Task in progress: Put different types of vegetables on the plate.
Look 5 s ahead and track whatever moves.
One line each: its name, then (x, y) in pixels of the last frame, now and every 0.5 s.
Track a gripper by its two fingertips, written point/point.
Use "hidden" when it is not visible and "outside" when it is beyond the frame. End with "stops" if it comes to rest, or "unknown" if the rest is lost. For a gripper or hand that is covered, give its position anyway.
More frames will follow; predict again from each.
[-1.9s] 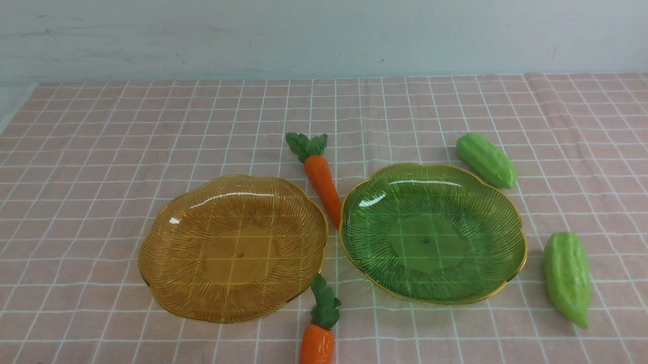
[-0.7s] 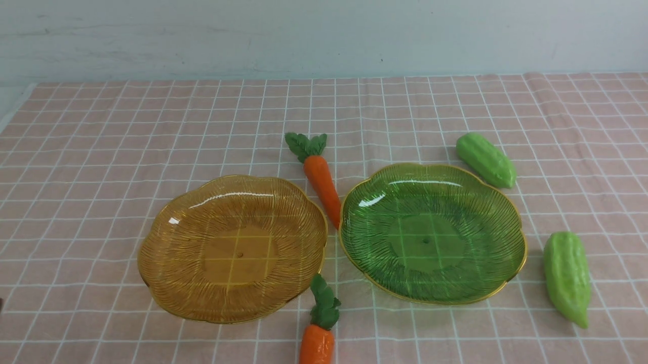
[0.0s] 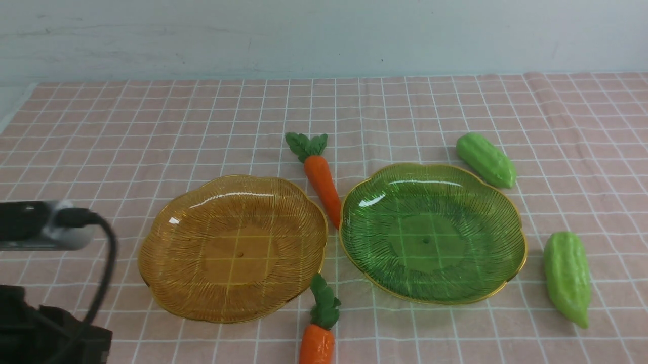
orange toy carrot: (319, 342) (319, 342) (319, 342) (328, 355) (282, 251) (231, 205) (222, 232) (223, 245) stops
orange toy carrot: (319, 177) (319, 177) (319, 177) (319, 177) (319, 177) (319, 177) (319, 177) (319, 177) (319, 177) (317, 156) (313, 104)
green bitter gourd: (568, 277) (568, 277) (568, 277) (568, 277) (568, 277) (568, 277) (579, 261) (507, 200) (459, 220) (432, 236) (432, 236)
robot's left gripper: (112, 352)/(112, 352) outside outside outside (290, 276)/(306, 283) (214, 228)/(231, 230) (221, 199)/(249, 201) (285, 131)/(320, 130) (302, 163)/(339, 164) (310, 183)/(343, 183) (330, 113)/(345, 111)
robot's right gripper: outside outside outside outside outside (563, 247)/(604, 257) (571, 202)/(602, 211) (439, 202)/(465, 205) (431, 222)/(468, 226) (436, 210)/(474, 212) (455, 166)/(495, 162)

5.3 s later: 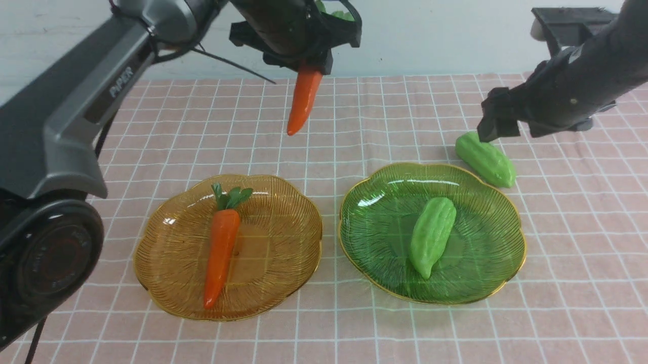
orange toy carrot: (310, 73) (279, 168) (265, 205) (262, 221) (262, 237) (261, 243) stops
green bitter gourd: (486, 160) (486, 160) (486, 160) (498, 163) (513, 168) (502, 211) (480, 232) (462, 241) stops
robot's left gripper: (306, 73)/(324, 73) (288, 152)/(306, 153) (266, 207)/(284, 210) (252, 208)/(292, 215) (253, 159)/(255, 159) (159, 199)/(159, 199) (78, 322)/(78, 322) (92, 237)/(92, 237) (111, 284)/(111, 284) (87, 321)/(87, 321) (69, 310)/(69, 310)
robot's right gripper: (487, 135)/(531, 131) (489, 133)/(530, 126) (466, 157)/(502, 151) (487, 120)/(515, 116) (505, 105)/(537, 105) (490, 208)/(522, 210) (478, 171)/(514, 175) outside outside stops

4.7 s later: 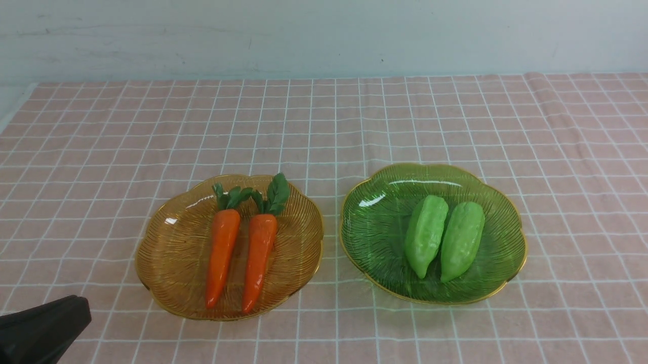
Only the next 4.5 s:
robot's left gripper: (85, 319)/(85, 319) (46, 334)/(46, 334) outside stops

